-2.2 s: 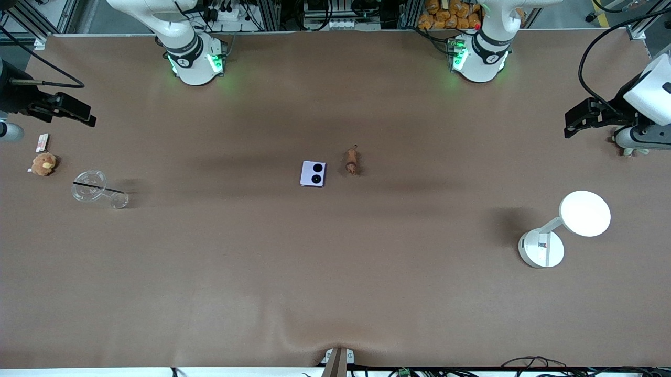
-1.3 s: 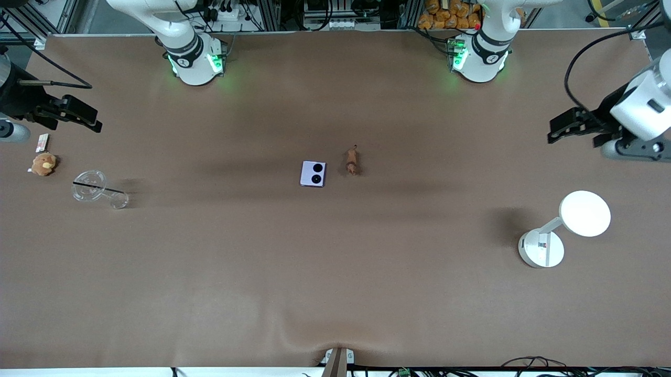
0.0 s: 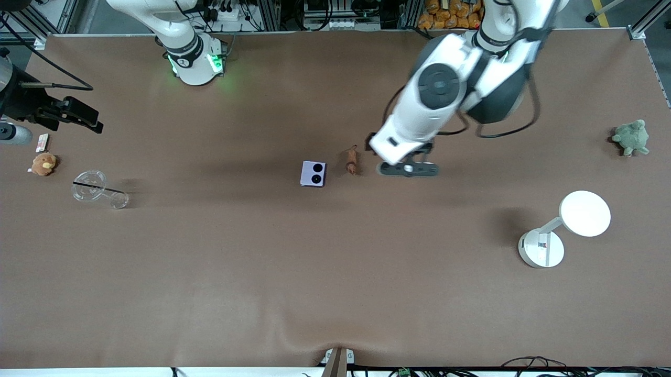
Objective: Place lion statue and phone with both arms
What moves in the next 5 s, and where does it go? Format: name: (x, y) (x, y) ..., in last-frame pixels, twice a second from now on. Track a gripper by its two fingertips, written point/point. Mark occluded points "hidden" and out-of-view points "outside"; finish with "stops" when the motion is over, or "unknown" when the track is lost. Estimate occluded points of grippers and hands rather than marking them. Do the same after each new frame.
robot's left gripper: (376, 154)/(410, 154) (343, 160)/(372, 159) (336, 167)/(363, 166) (341, 169)/(359, 168) (348, 167)/(358, 166) (402, 211)/(414, 208) (472, 239)/(484, 236) (486, 254)/(499, 253) (491, 256)/(503, 256) (495, 256)/(513, 257) (490, 259)/(523, 261)
robot's right gripper: (60, 127)/(100, 129) (63, 126)/(103, 128) (63, 126)/(103, 128) (76, 137)/(115, 139) (95, 149)/(131, 151) (157, 171)/(190, 174) (230, 175)/(260, 178) (266, 182)/(294, 186) (282, 181)/(309, 185) (291, 177)/(316, 180) (292, 177)/(318, 180)

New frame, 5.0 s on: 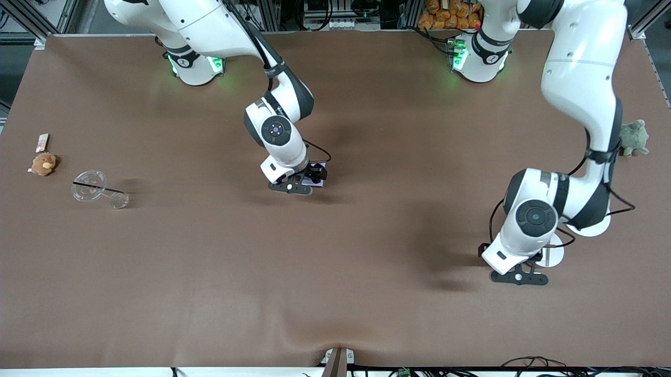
lavender folding phone: (312, 174) (312, 174) (312, 174) (272, 185) (226, 197) (185, 206) (166, 206) (172, 206) stops
robot's left gripper: (490, 259)/(523, 260) (507, 230)/(545, 227) (538, 182)/(579, 179) (552, 140)/(596, 143) (570, 120)/(616, 124) (576, 117)/(623, 120) (578, 125)/(625, 129) (572, 126)/(618, 129) stops
robot's right gripper: (293, 177)/(318, 179) (298, 175)/(323, 178) (301, 174)/(322, 177) (290, 175)/(311, 179) (232, 195)/(254, 200) (168, 206)/(191, 209) (156, 208)/(178, 209) (157, 208)/(182, 208) (134, 203)/(162, 204) (88, 200)/(120, 199) (48, 173)/(86, 170)

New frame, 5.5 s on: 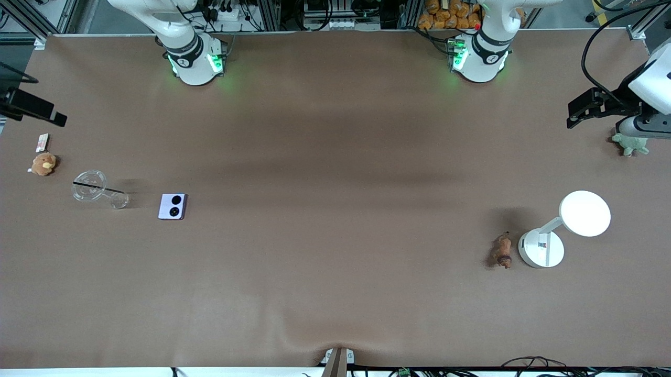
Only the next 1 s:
robot's right gripper: (25, 117)/(65, 122) (41, 113)/(78, 121) (41, 112)/(78, 122)

